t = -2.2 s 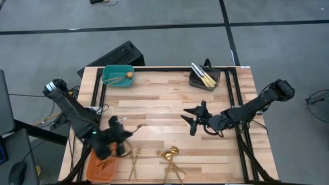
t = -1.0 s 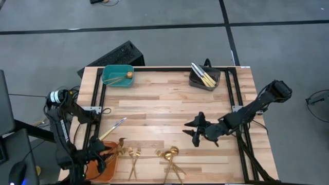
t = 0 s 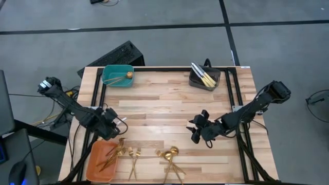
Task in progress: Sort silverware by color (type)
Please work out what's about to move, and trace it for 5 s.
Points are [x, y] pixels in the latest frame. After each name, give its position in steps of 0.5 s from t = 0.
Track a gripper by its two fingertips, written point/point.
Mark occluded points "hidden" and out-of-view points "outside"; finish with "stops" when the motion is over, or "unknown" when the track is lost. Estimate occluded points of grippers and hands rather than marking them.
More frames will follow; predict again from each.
knife with pale yellow handle: [113, 128] [113, 128] [113, 128] [113, 129] [113, 129] hidden [150, 91] [156, 97] [164, 103] [171, 107] [180, 101]
robot's left gripper: [113, 121]/[116, 124] [121, 120]/[123, 122] [116, 123]/[118, 126] [115, 125]/[117, 128] [117, 126]/[117, 126] [135, 117]/[135, 117] [145, 92]/[145, 92] [158, 94]/[158, 94] [165, 104]/[165, 104] [174, 108]/[174, 108] [175, 108]/[175, 108]
robot's right gripper: [186, 127]/[189, 122] [187, 127]/[189, 121] [188, 127]/[190, 122] [188, 128]/[191, 122] [188, 128]/[191, 122] [186, 126]/[188, 120] [176, 110]/[178, 104] [172, 109]/[174, 103] [172, 115]/[173, 108] [171, 113]/[172, 106] [171, 111]/[172, 108]

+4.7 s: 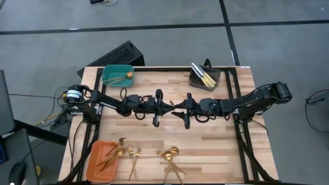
knife with pale yellow handle: [173, 107] [184, 97] [194, 87] [203, 79] stops
gold spoon: [174, 168] [174, 168] [174, 168] [174, 168] [174, 168] [174, 168] [174, 168] [173, 164] [169, 145] [164, 128] [157, 116]
gold spoon: [170, 164] [170, 164] [170, 164] [170, 164] [170, 164] [170, 164] [170, 164] [169, 163] [165, 157] [163, 154] [162, 154]
gold fork: [171, 162] [171, 162] [171, 162] [171, 162] [171, 162] [171, 162] [171, 162] [171, 161] [171, 157] [171, 155] [170, 154]
robot's left gripper: [175, 108]/[175, 108] [175, 104]/[175, 104] [169, 107]/[170, 112] [164, 114]/[165, 120] [157, 134]/[156, 140] [155, 137]/[155, 143] [154, 134]/[155, 140] [154, 133]/[155, 139] [155, 131]/[156, 136] [162, 120]/[164, 128] [166, 118]/[166, 121]
robot's right gripper: [171, 113]/[172, 107] [176, 106]/[176, 104] [201, 76]/[202, 75] [202, 79]/[207, 74] [186, 119]/[188, 114] [173, 145]/[174, 139] [168, 156]/[167, 150] [168, 154]/[168, 151] [166, 144]/[166, 143] [171, 117]/[171, 117] [169, 114]/[170, 113]

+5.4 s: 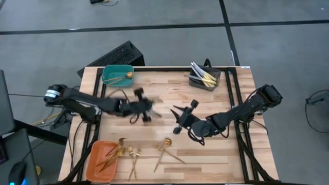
gold spoon: [151, 106] [129, 85] [119, 78] stops
gold spoon: [162, 154] [162, 154] [162, 154] [162, 154] [162, 154] [162, 154] [162, 141] [157, 126] [149, 117] [134, 95] [124, 81]
robot's left gripper: [156, 102]/[156, 102] [125, 70]/[125, 70] [117, 73]/[117, 74] [115, 71]/[118, 75] [133, 96]/[135, 101] [138, 110]/[139, 115] [143, 113]/[145, 118] [158, 120]/[158, 126] [159, 121]/[159, 122] [140, 93]/[140, 93] [119, 74]/[119, 74]
robot's right gripper: [171, 110]/[173, 106] [176, 106]/[180, 101] [176, 107]/[179, 101] [174, 119]/[176, 113] [168, 140]/[167, 134] [167, 148]/[164, 143] [170, 139]/[169, 137] [164, 124]/[164, 122] [165, 122]/[165, 120] [170, 115]/[173, 107] [176, 117]/[179, 111]

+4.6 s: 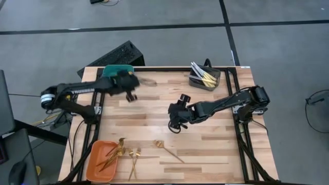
gold spoon: [129, 85] [123, 81] [119, 78] stops
gold fork: [170, 152] [170, 152] [170, 152] [170, 152] [168, 152] [166, 152] [169, 143] hidden hidden [168, 118] [168, 116]
robot's left gripper: [135, 85]/[135, 85] [119, 74]/[119, 74] [115, 75]/[117, 78] [122, 77]/[125, 80] [129, 99]/[131, 103] [137, 106]/[138, 110] [139, 106]/[140, 110] [143, 109]/[144, 113] [155, 113]/[156, 118] [167, 111]/[168, 117] [169, 115]/[169, 115]
robot's right gripper: [171, 113]/[174, 106] [175, 120]/[178, 113] [169, 132]/[172, 126] [167, 148]/[169, 141] [163, 148]/[164, 142] [163, 152]/[163, 146] [170, 143]/[170, 140] [175, 129]/[175, 129] [169, 114]/[169, 114] [167, 117]/[167, 116] [167, 118]/[167, 117]

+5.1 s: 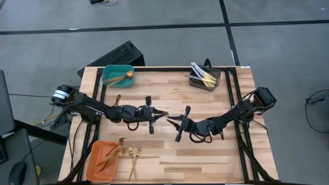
gold fork: [168, 116] [133, 134] [120, 148] [112, 158] stops
gold fork: [134, 164] [134, 164] [134, 164] [134, 164] [134, 164] [134, 164] [134, 164] [134, 165] [132, 144] [131, 141] [126, 146]
gold fork: [133, 163] [133, 163] [133, 163] [133, 163] [133, 163] [133, 163] [133, 162] [127, 161] [123, 159] stops
robot's left gripper: [168, 113]/[168, 114] [137, 132]/[137, 132] [119, 145]/[119, 145] [115, 142]/[118, 146] [116, 143]/[119, 147] [117, 141]/[120, 146] [118, 140]/[121, 145] [119, 139]/[122, 144] [127, 139]/[129, 144] [134, 133]/[137, 138] [137, 134]/[138, 134]
robot's right gripper: [167, 119]/[168, 117] [170, 118]/[173, 113] [159, 128]/[161, 123] [145, 144]/[145, 137] [141, 149]/[141, 143] [139, 151]/[140, 145] [139, 151]/[139, 147] [140, 151]/[140, 150] [141, 133]/[141, 133] [142, 130]/[142, 130] [141, 131]/[141, 130]

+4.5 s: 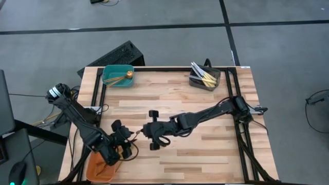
gold fork: [115, 147] [115, 147] [115, 146] [115, 146] [115, 146] [115, 146] [115, 146] hidden [106, 140] stops
gold fork: [112, 159] [112, 159] [112, 159] [112, 159] [112, 159] [112, 159] [112, 159] hidden hidden [107, 152] [107, 152]
gold fork: [131, 141] [126, 146] [121, 151] [116, 156] [114, 157] [114, 158] hidden hidden [109, 149] stops
gold fork: [111, 157] [111, 157] [111, 157] [111, 157] [111, 157] hidden [111, 157] hidden [108, 149] stops
gold fork: [113, 159] [113, 159] [113, 159] [113, 159] [113, 159] hidden hidden hidden [110, 151] stops
robot's left gripper: [134, 133]/[137, 138] [137, 134]/[138, 134] [125, 143]/[125, 143] [115, 154]/[115, 154] [112, 151]/[114, 154] [130, 156]/[131, 160] [135, 158]/[136, 161] [118, 146]/[119, 149] [117, 148]/[119, 151] [128, 152]/[130, 155] [127, 150]/[129, 154]
robot's right gripper: [142, 130]/[142, 130] [141, 131]/[141, 130] [148, 124]/[149, 119] [150, 129]/[151, 124] [151, 129]/[151, 124] [154, 131]/[154, 126] [161, 135]/[163, 130] [162, 136]/[164, 131] stops

